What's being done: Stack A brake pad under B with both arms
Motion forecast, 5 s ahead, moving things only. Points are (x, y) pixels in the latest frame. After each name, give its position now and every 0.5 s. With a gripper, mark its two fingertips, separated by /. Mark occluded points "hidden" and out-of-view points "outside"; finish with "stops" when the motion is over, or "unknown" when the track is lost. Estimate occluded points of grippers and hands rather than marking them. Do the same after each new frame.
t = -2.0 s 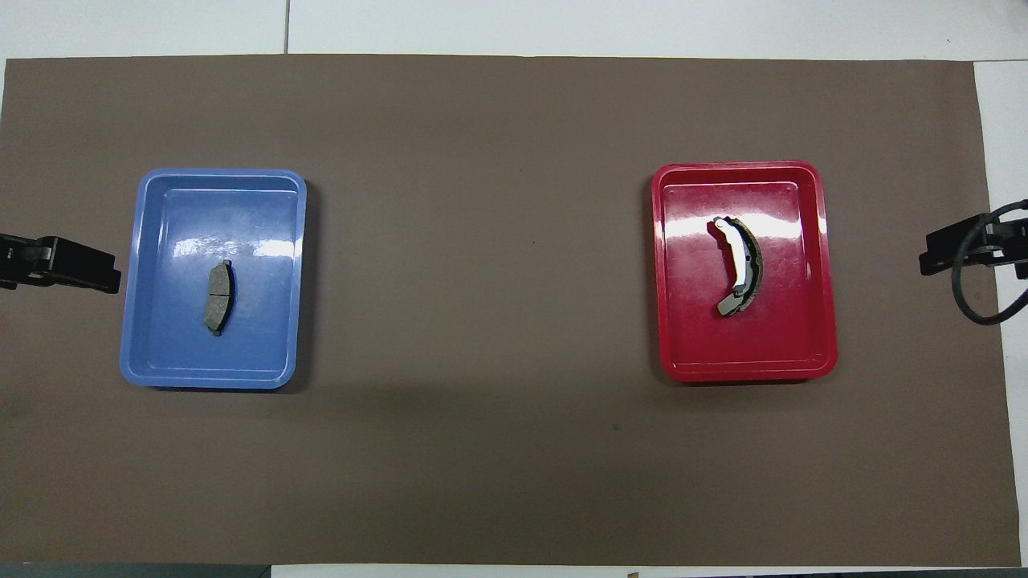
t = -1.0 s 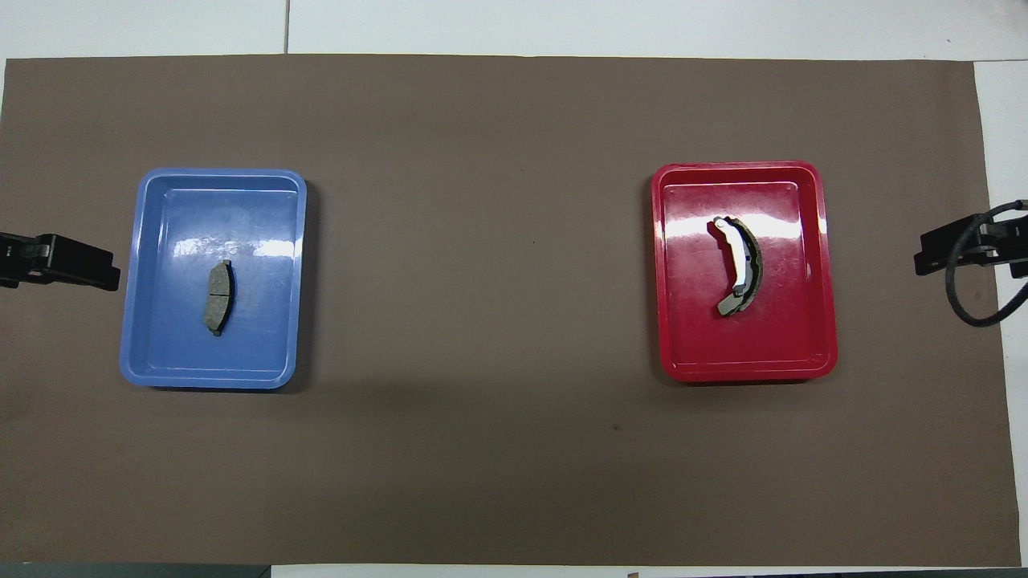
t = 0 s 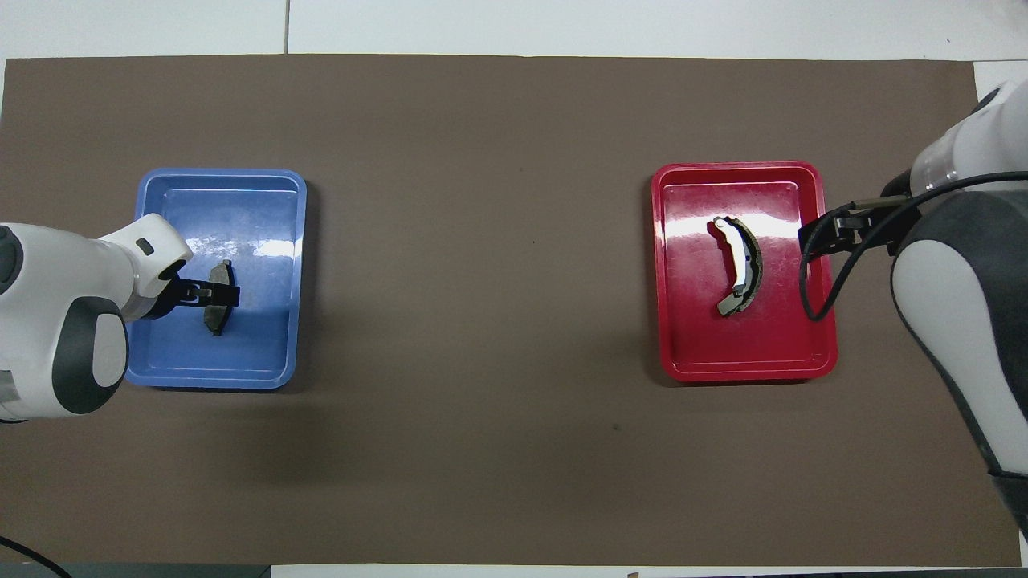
small dark grey brake pad: (218, 297) (218, 297) (219, 297) (218, 293) (209, 264) (273, 228) (406, 252) hidden hidden hidden (535, 281)
robot's left gripper: (228, 295)/(168, 293) (246, 306)/(190, 304) (243, 307)/(203, 306) (232, 305)/(208, 305) (212, 272)/(186, 271) (288, 237)/(262, 237) (436, 257)/(408, 258) (516, 278)/(490, 279) (555, 290)/(531, 291) (550, 288)/(525, 290) (540, 271)/(483, 277)
robot's right gripper: (889, 247)/(810, 254) (821, 251)/(755, 258) (789, 264)/(728, 270) (776, 272)/(719, 278) (776, 269)/(721, 276) (770, 271)/(723, 278) (765, 272)/(727, 277) (765, 271)/(731, 277) (758, 274)/(735, 277) (765, 266)/(741, 269) (778, 256)/(753, 260)

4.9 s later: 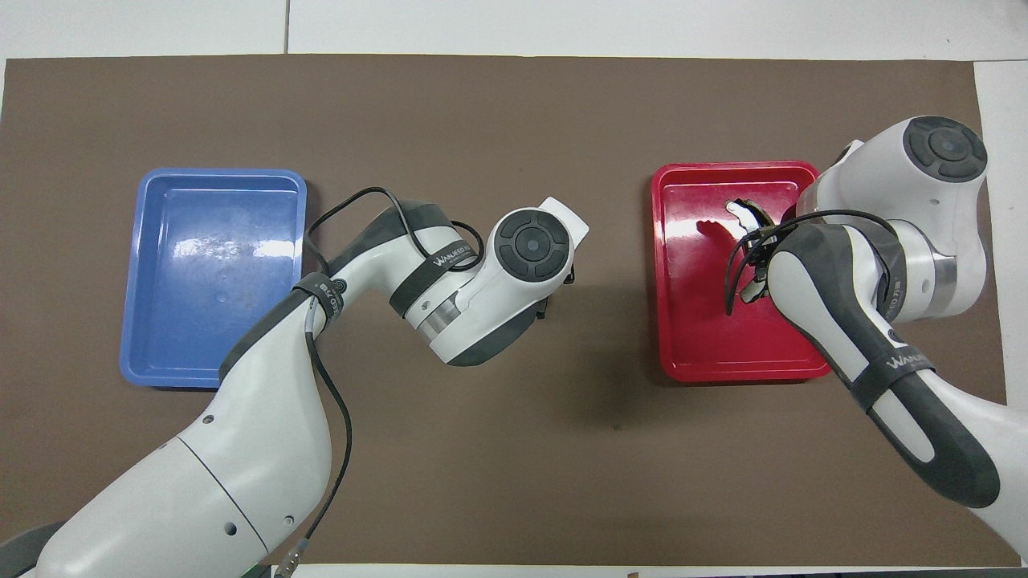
curved silver brake shoe: (755, 250) (732, 249) (618, 261) (535, 278) (533, 278) stops
robot's left gripper: (544, 277)/(492, 282) (492, 253)/(426, 257) (310, 232)/(226, 232) (144, 251)/(53, 250) (135, 254)/(45, 253) (139, 251)/(47, 248) (146, 259)/(57, 257) stops
robot's right gripper: (776, 256)/(752, 260) (754, 254)/(728, 257) (640, 270)/(613, 272) (559, 290)/(533, 291) (551, 284)/(527, 286) (554, 285)/(530, 288) (556, 285)/(532, 289) (556, 285)/(533, 289) (558, 289)/(534, 292) (569, 286)/(525, 293) (652, 259)/(587, 265)

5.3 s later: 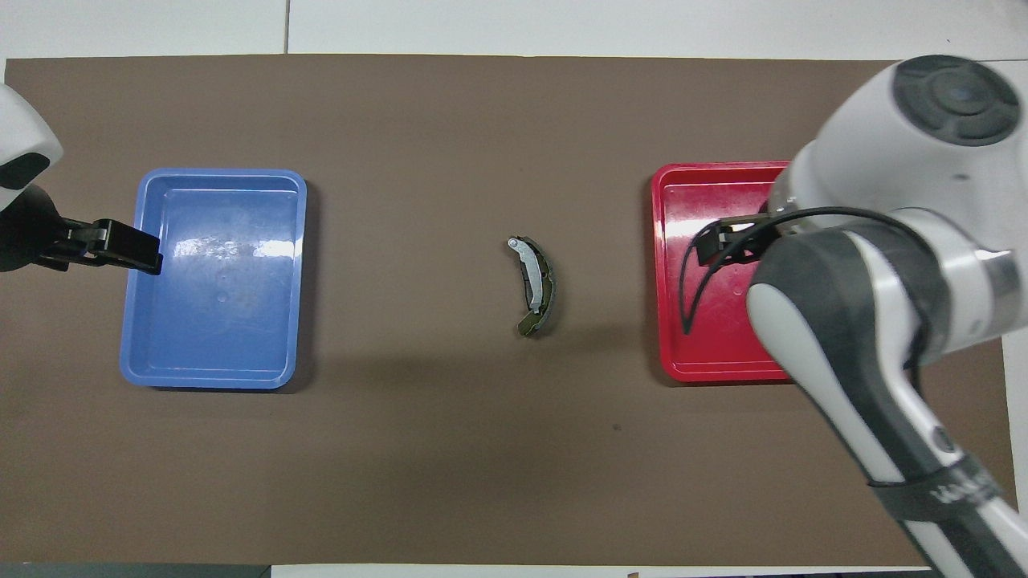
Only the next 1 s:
robot's right gripper: (784, 260)/(710, 265) (959, 272)/(870, 268) (991, 270)/(901, 262)

